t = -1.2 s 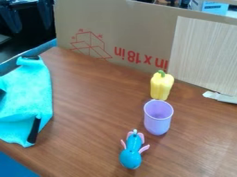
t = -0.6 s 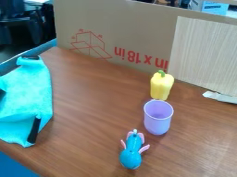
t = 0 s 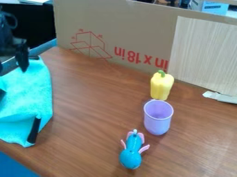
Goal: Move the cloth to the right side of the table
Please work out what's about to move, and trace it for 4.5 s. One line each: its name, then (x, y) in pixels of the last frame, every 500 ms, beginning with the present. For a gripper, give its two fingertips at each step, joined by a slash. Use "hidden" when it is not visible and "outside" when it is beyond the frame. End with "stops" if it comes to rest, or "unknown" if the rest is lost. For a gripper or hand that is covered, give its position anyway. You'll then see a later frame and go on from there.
turquoise cloth: (24, 101) (24, 101) (24, 101) (24, 99) (46, 99) (79, 102) (102, 103) (83, 106) (50, 112) (23, 116)
black robot gripper: (0, 74)/(24, 72) (0, 95)/(22, 90) (1, 99)/(22, 94) (2, 99)/(25, 94) (28, 99)/(50, 93) (62, 99)/(84, 94) (85, 100)/(107, 95) (65, 102)/(87, 98) (29, 107)/(51, 102) (1, 111)/(23, 106)

